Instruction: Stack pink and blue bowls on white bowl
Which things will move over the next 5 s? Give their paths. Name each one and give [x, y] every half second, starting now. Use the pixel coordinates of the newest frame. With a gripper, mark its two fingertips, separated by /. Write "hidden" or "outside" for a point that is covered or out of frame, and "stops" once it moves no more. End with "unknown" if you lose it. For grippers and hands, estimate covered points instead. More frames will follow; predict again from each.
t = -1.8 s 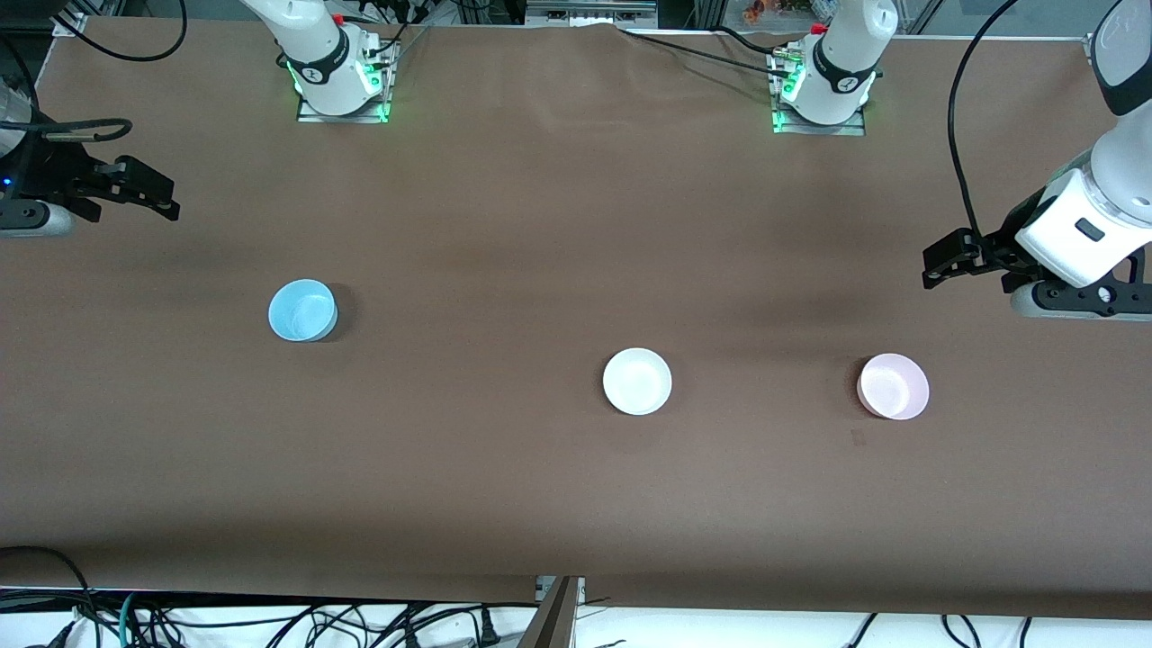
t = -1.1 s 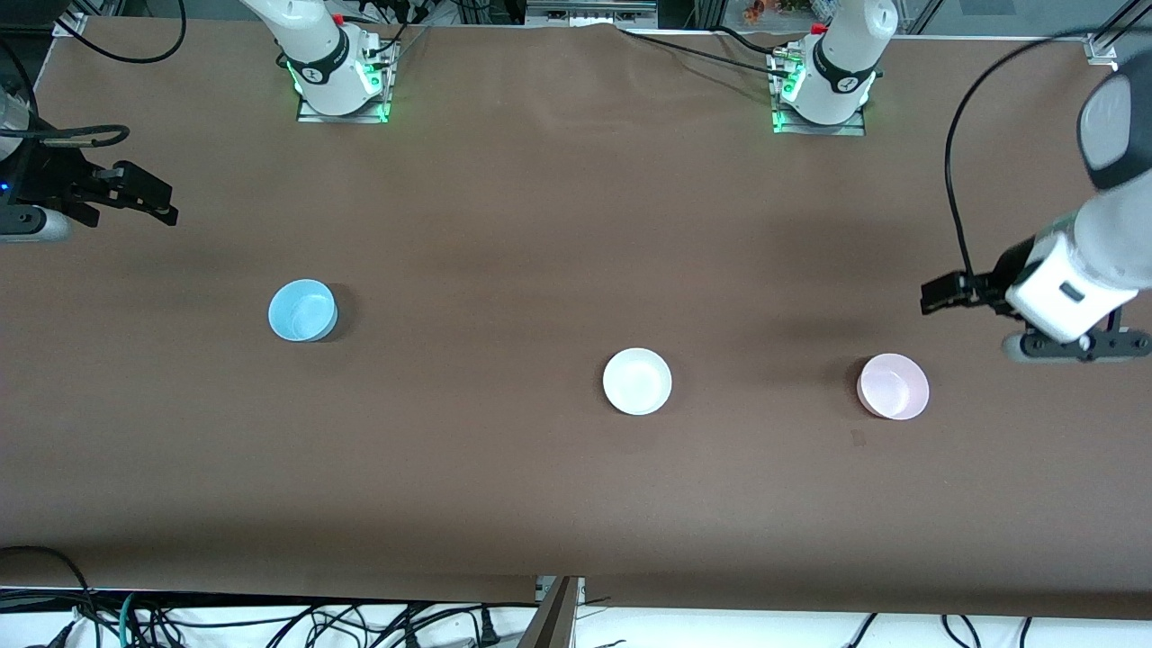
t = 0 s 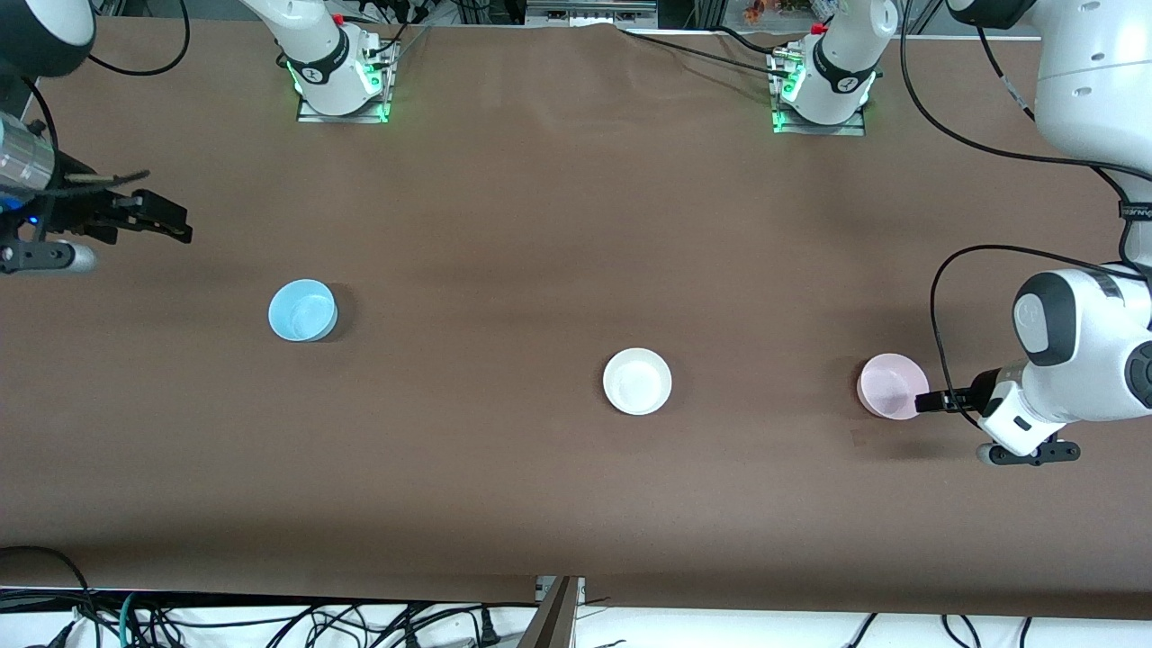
pink bowl: [893, 387] [893, 387] [893, 387] [878, 392] [823, 407] [738, 391] [672, 378] [640, 373] stops
robot's left gripper: [918, 406]/[968, 403] [910, 396]/[957, 395] [906, 385]/[944, 386] [911, 389]/[914, 389] [847, 403]/[848, 403] [763, 391]/[765, 391] [689, 364]/[690, 363] [661, 364]/[662, 363] stops
robot's right gripper: [117, 239]/[186, 238] [124, 253]/[189, 255] [152, 285]/[211, 288] [189, 315]/[242, 318] [216, 325]/[266, 328] [237, 324]/[283, 328] [250, 319]/[292, 323] [251, 312]/[292, 314] [266, 310]/[293, 312] [280, 311]/[283, 311] [272, 317]/[273, 317]

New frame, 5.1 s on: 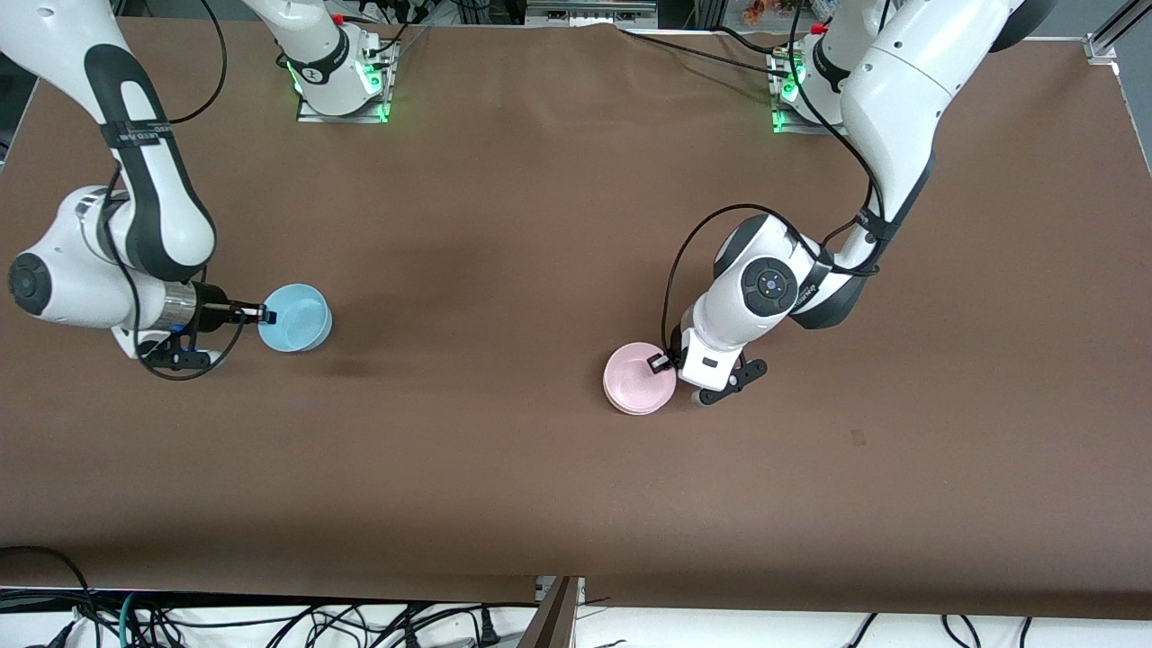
blue bowl: [295, 319] [308, 323] [367, 326] [473, 341] [563, 345] [626, 347] [630, 352] [634, 357] [637, 362] [637, 370] [637, 379]
robot's left gripper: [662, 364]/[663, 364] [658, 370]/[672, 363] [672, 400]/[688, 390] [749, 431]/[765, 417] [863, 449]/[880, 435] [914, 420]/[933, 410] [968, 329]/[995, 324] [945, 271]/[975, 267] [956, 249]/[986, 248] [947, 247]/[980, 247] [936, 247]/[973, 247]
robot's right gripper: [270, 318]/[271, 318] [278, 327]/[279, 327] [338, 326]/[339, 326] [443, 333]/[444, 333] [555, 339]/[556, 339] [608, 339]/[609, 340] [611, 344]/[612, 344] [613, 351]/[615, 351] [611, 357]/[612, 357] [610, 357]/[611, 357] [598, 353]/[624, 361]

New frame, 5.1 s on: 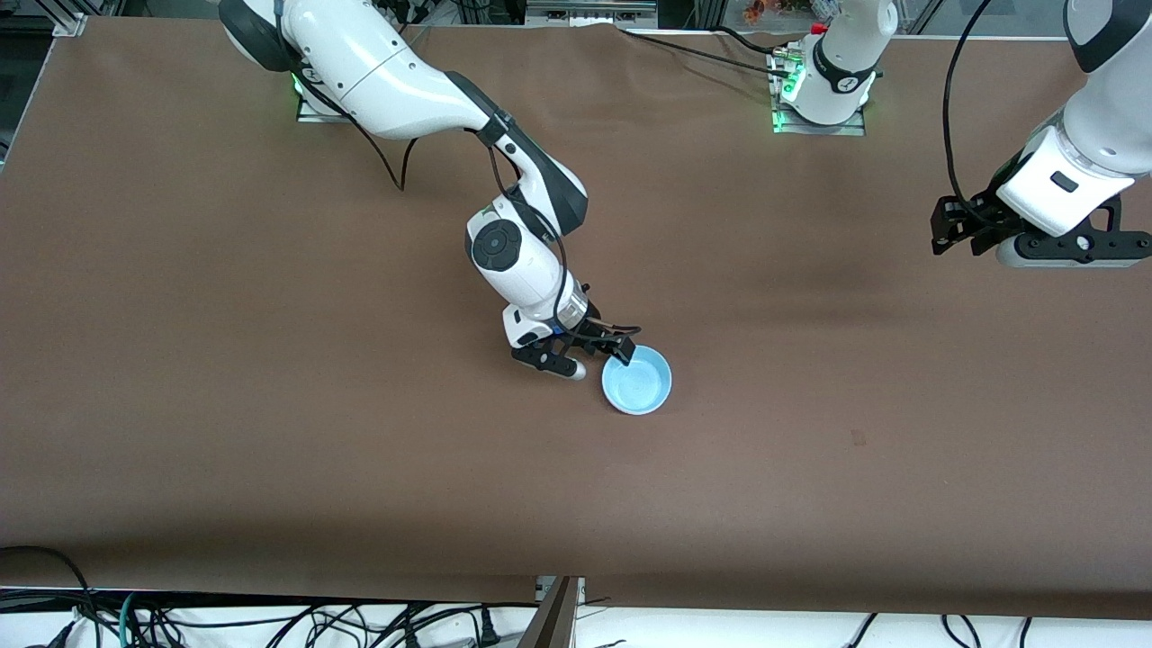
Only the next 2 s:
robot's right gripper: [595, 352]/[626, 361] [531, 357]/[578, 368] [407, 347]/[461, 347] [254, 322]/[316, 313] [133, 276]/[205, 271]

